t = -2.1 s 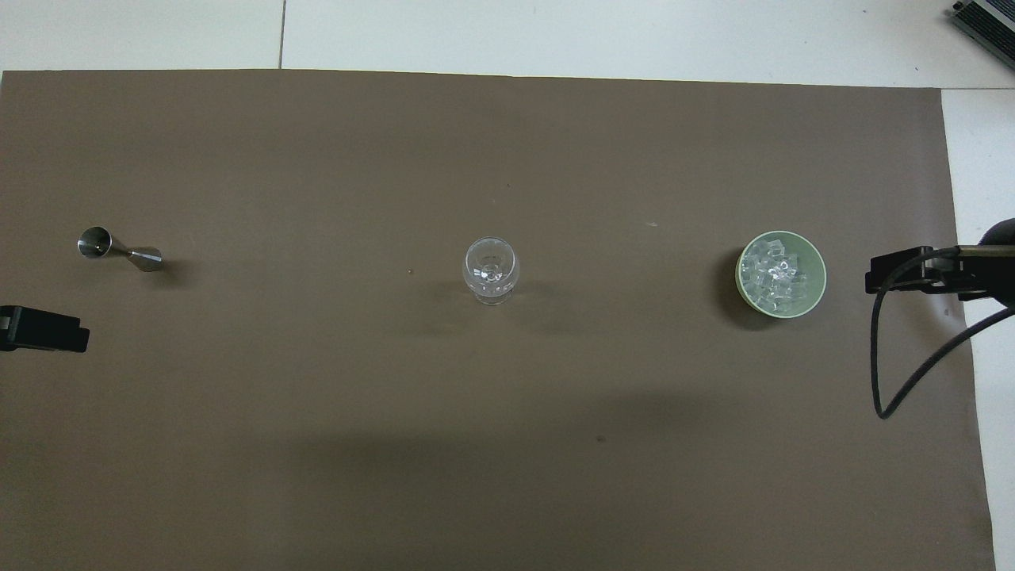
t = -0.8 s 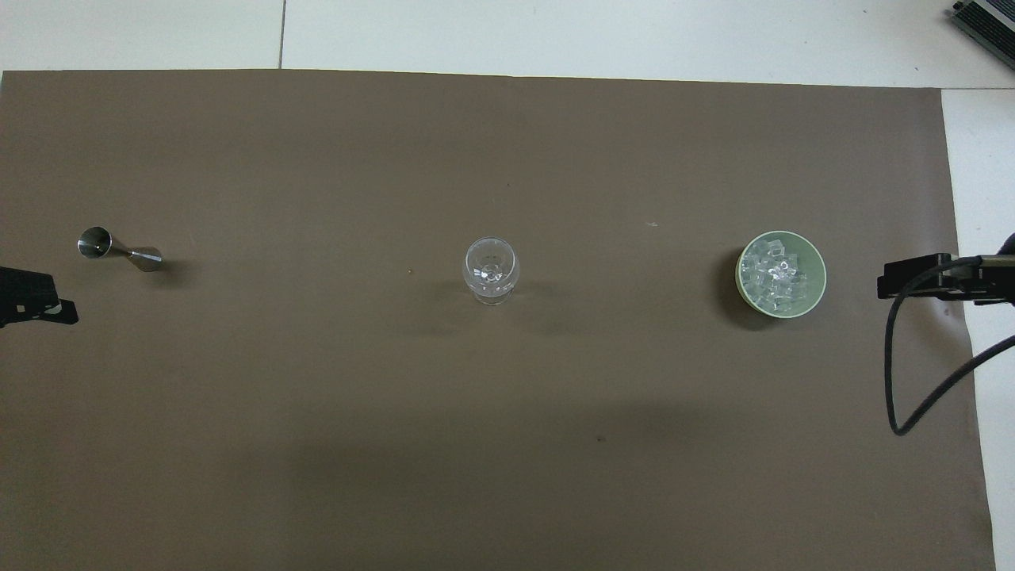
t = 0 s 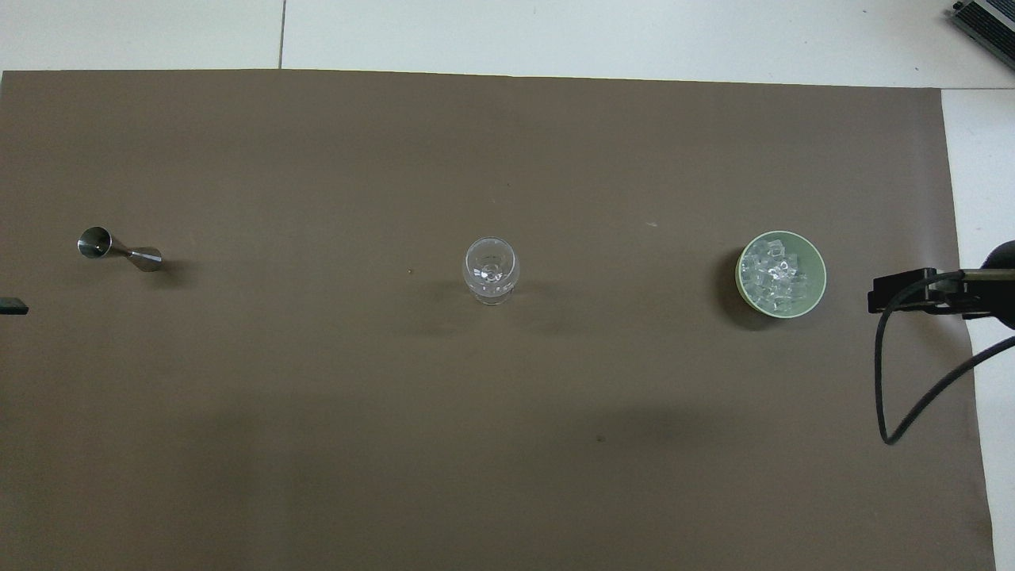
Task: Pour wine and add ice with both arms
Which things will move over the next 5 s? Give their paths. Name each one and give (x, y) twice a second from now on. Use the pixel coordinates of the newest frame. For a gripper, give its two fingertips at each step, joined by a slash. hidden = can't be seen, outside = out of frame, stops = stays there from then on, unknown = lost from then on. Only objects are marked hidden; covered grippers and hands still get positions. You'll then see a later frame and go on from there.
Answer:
robot's left gripper: (18, 308)/outside (3, 299)/outside outside/(1, 355) outside/(5, 340) outside/(21, 330) outside/(33, 317) (24, 265)/(63, 315) (47, 263)/(85, 307) (55, 256)/(94, 298) (78, 254)/(117, 293) (91, 255)/(130, 292)

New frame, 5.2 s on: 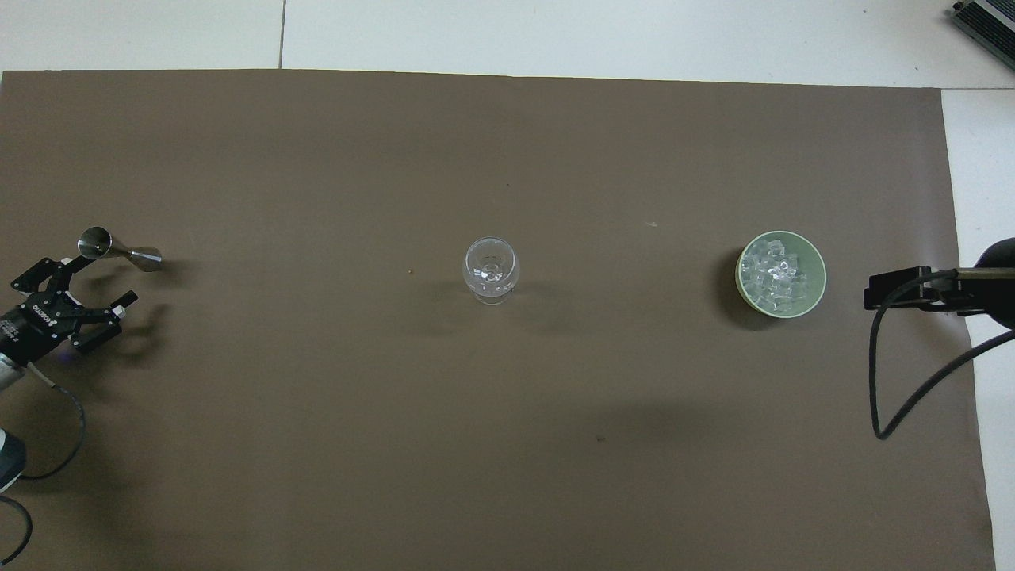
robot's left gripper: (93, 254)/(132, 291) (96, 248)/(136, 285) (104, 242)/(145, 278) (107, 240)/(146, 273) (113, 240)/(148, 269) (114, 239)/(146, 265) (116, 239)/(144, 260) (120, 240)/(142, 257) (123, 241)/(139, 254) stops

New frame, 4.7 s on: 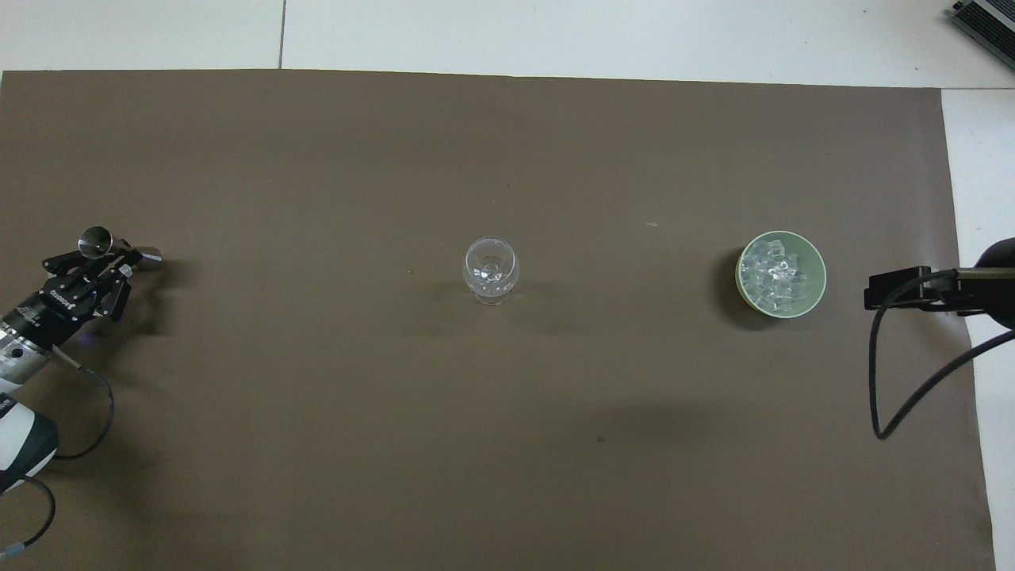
steel jigger: (119, 249) (119, 249) (122, 244) (142, 218) (217, 203) (300, 206) (370, 226) (416, 228) (431, 227) (438, 233) (444, 236)
robot's left gripper: (126, 242)/(136, 250) (126, 242)/(136, 250) (128, 236)/(138, 244) (150, 210)/(160, 219) (203, 187)/(215, 197) (303, 202)/(315, 212) (367, 218)/(379, 229) (407, 219)/(418, 232) (417, 211)/(427, 224) (429, 220)/(437, 233) (434, 218)/(441, 232)

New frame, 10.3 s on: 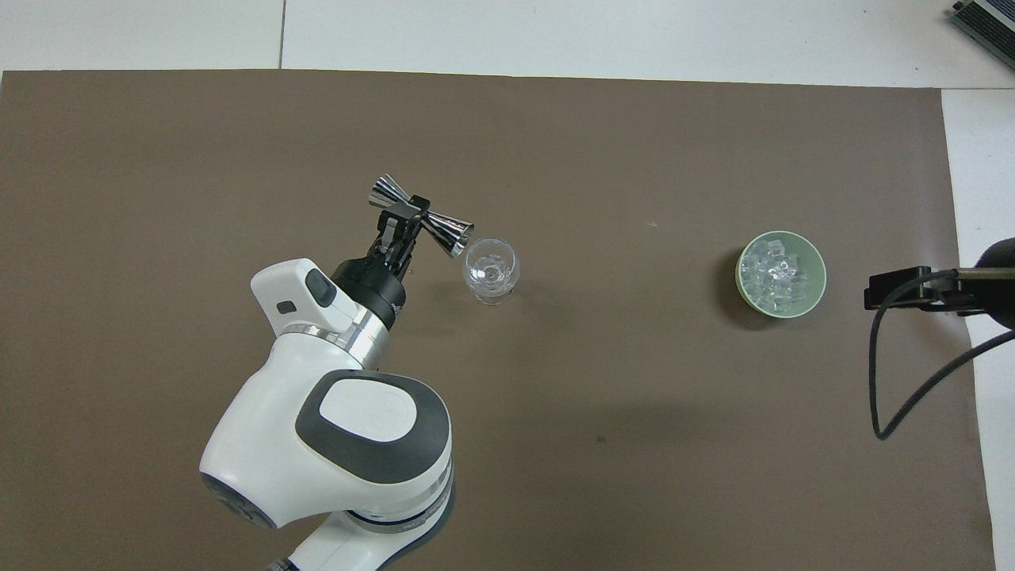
steel jigger: (423, 217) (300, 194) (181, 227) (121, 253) (110, 265) (104, 261) (102, 250) (112, 244) stops
clear ice cube: (777, 276) (777, 276) (777, 276) (777, 276) (777, 276) (777, 276) (777, 276) (778, 276) (784, 271) (799, 260) hidden
robot's left gripper: (420, 198)/(418, 211) (293, 175)/(299, 189) (160, 211)/(174, 224) (109, 245)/(126, 254) (110, 258)/(125, 265) (101, 258)/(116, 264) (101, 244)/(114, 250) (112, 238)/(125, 243) (117, 238)/(130, 243) stops
robot's right gripper: (959, 304)/(871, 299) (957, 303)/(870, 298) (918, 289)/(837, 293) (853, 259)/(787, 276) (816, 242)/(767, 274) (802, 255)/(776, 276) (796, 257)/(772, 276) (788, 263)/(776, 273) (795, 257)/(782, 266) (802, 245)/(785, 253) (721, 240)/(701, 245)

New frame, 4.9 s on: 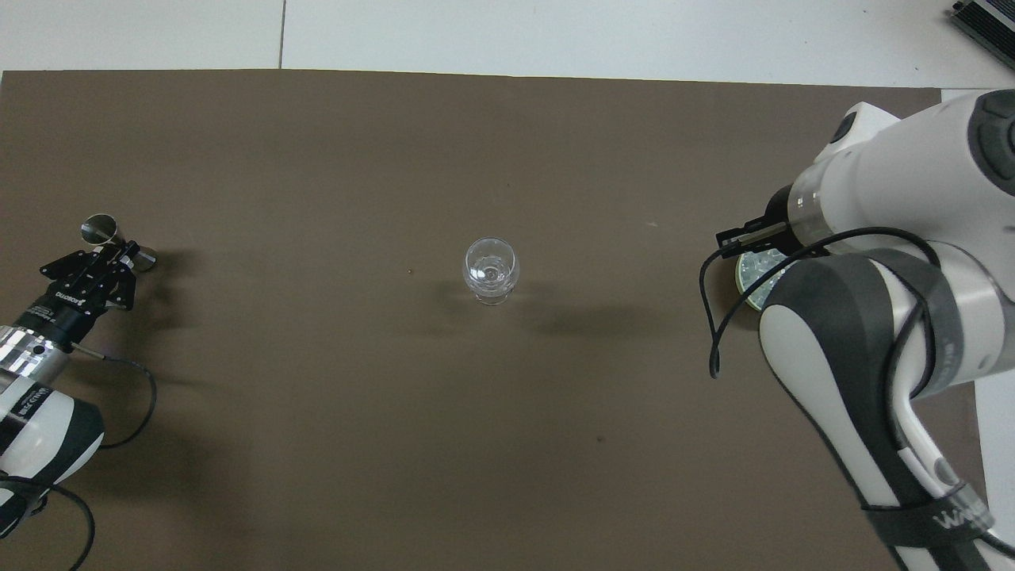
robot's left gripper: (121, 238)/(133, 242) (121, 238)/(133, 242) (121, 238)/(132, 242) (120, 238)/(132, 243) (120, 240)/(132, 244) (112, 241)/(142, 252) (94, 242)/(145, 261) (83, 236)/(134, 254) (62, 225)/(117, 242) (48, 191)/(113, 215) (2, 141)/(77, 197)
robot's right gripper: (750, 238)/(731, 244) (624, 241)/(604, 243) (522, 241)/(502, 238) (495, 254)/(476, 252) (495, 252)/(476, 250) (504, 256)/(471, 253) (530, 248)/(464, 242) (617, 213)/(549, 204) (722, 209)/(651, 196) (847, 229)/(769, 217) (954, 262)/(865, 250)

